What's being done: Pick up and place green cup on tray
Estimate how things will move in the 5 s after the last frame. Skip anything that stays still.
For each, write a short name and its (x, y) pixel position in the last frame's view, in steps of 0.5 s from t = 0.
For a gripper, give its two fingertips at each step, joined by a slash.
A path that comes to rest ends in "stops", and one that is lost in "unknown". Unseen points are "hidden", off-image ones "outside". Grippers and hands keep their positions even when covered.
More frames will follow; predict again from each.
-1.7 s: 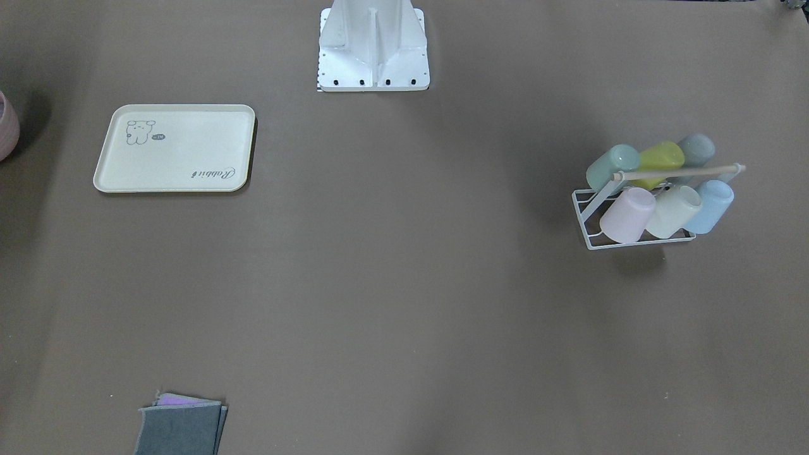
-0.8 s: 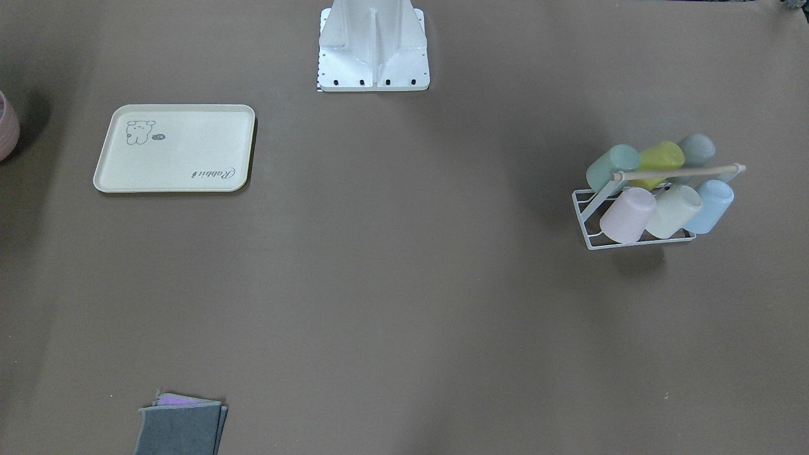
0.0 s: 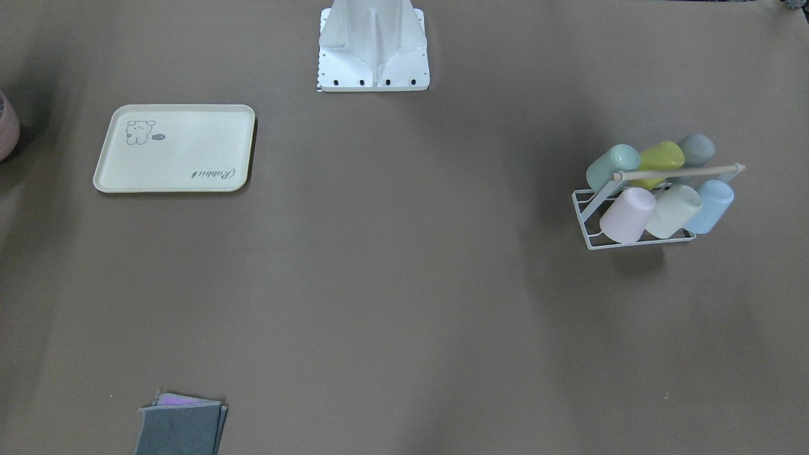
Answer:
robot's left gripper: outside outside outside outside outside/(782, 128) (743, 115)/(697, 121) (670, 100)/(625, 105) (631, 99)/(583, 101) (599, 100)/(551, 97) (587, 100)/(543, 97) (597, 103)/(559, 98)
robot's right gripper: outside outside (26, 145)/outside (58, 135)/(10, 134) (73, 129)/(26, 132) (101, 136)/(55, 138) (120, 144)/(76, 143) (121, 147)/(87, 146) (115, 147)/(92, 147) stops

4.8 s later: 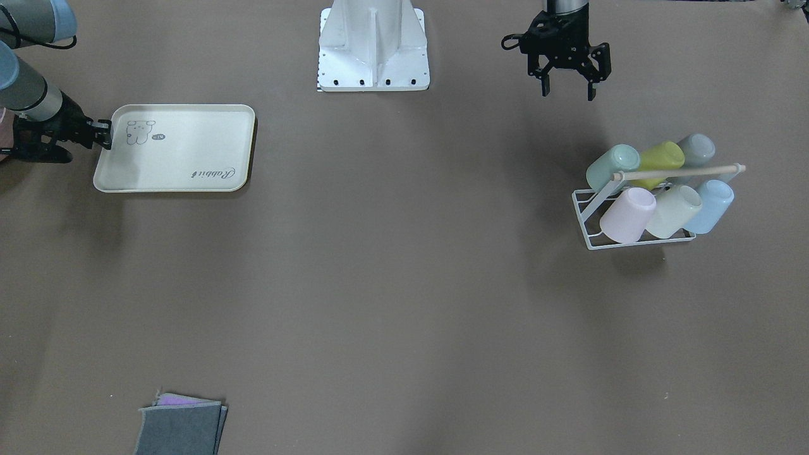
white rectangular tray: (174, 148) (174, 148) (173, 148) (172, 148) (171, 149) (171, 149) (174, 151) (176, 151) (176, 146) (176, 141) (209, 146)
robot's left gripper: (590, 100)/(549, 96) (607, 108)/(579, 102) (603, 125)/(604, 115) (590, 135)/(608, 121) (581, 137)/(608, 123) (580, 151)/(613, 136) (585, 155)/(621, 140) (590, 160)/(626, 145) (592, 166)/(630, 150) (585, 179)/(622, 163) (585, 183)/(622, 168)
robot's right gripper: (111, 147)/(93, 147) (112, 149)/(94, 149) (110, 150)/(96, 149) (108, 150)/(99, 150) (105, 150)/(102, 150) (105, 151)/(103, 151) (109, 150)/(106, 150) (107, 149)/(105, 148) (103, 141)/(101, 141) (102, 131)/(100, 132) (104, 127)/(102, 128)

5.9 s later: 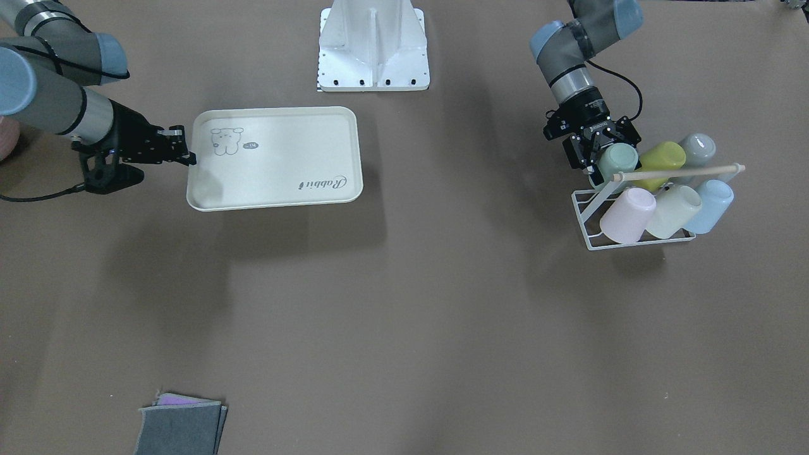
white rectangular tray: (274, 158) (320, 161) (366, 163) (405, 166) (409, 167) (408, 175) stops
green cup: (616, 166) (617, 166) (618, 166) (619, 166) (620, 165) (625, 158) (630, 151) (636, 146) (642, 140) (625, 143) (602, 148)
robot's left gripper: (602, 183)/(637, 170) (606, 190)/(641, 175) (603, 190)/(637, 175) (604, 190)/(637, 176) (605, 190)/(635, 178) (608, 184)/(638, 172) (615, 179)/(645, 166) (623, 171)/(654, 158) (626, 164)/(657, 152) (616, 162)/(645, 152) (587, 168)/(600, 169)
robot's right gripper: (194, 161)/(191, 161) (253, 158)/(251, 159) (300, 162)/(298, 163) (328, 166)/(326, 167) (334, 167)/(331, 168) (339, 170)/(315, 175) (319, 170)/(280, 179) (263, 168)/(224, 178) (204, 166)/(164, 181) (119, 172)/(72, 190) (26, 168)/outside

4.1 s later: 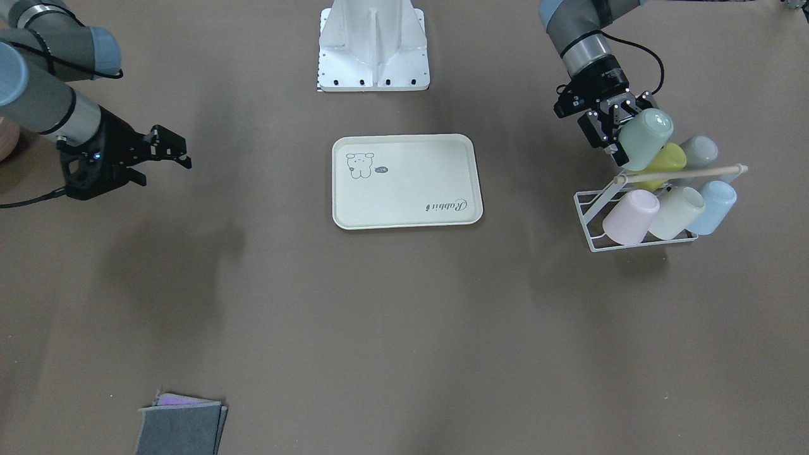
green cup: (643, 139) (620, 144) (597, 149) (553, 155) (515, 159) (478, 163) (455, 167) (440, 171) (427, 175) (422, 179) (419, 182)
robot's left gripper: (626, 163)/(658, 151) (611, 163)/(638, 155) (580, 169)/(588, 172) (558, 165)/(539, 174) (512, 170)/(483, 177) (484, 180)/(452, 182) (475, 179)/(441, 176) (458, 183)/(424, 179) (442, 188)/(408, 185) (437, 189)/(400, 186) (436, 191)/(399, 187)
robot's right gripper: (188, 166)/(148, 182) (97, 174)/(48, 191) (11, 164)/outside outside outside outside outside outside outside stops

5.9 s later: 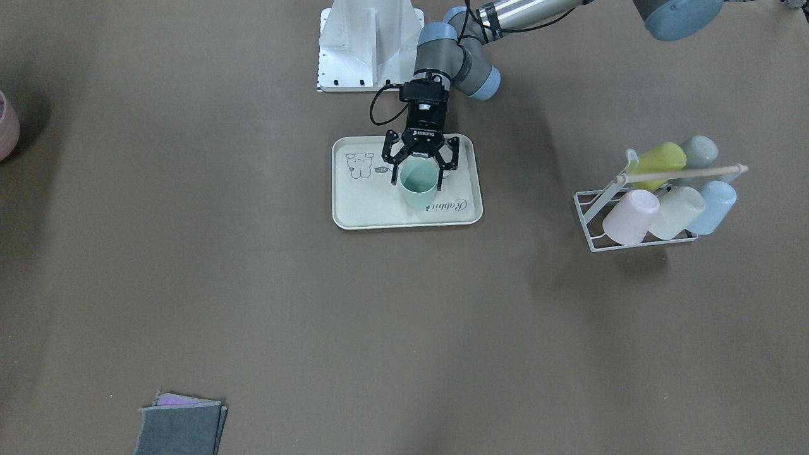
robot's left gripper: (438, 188)/(395, 182) (439, 184)/(395, 178) (444, 175)/(397, 167) (456, 166)/(409, 154) (489, 180)/(439, 163) (551, 222)/(495, 202) (657, 254)/(593, 235) (782, 257)/(722, 251) outside outside outside

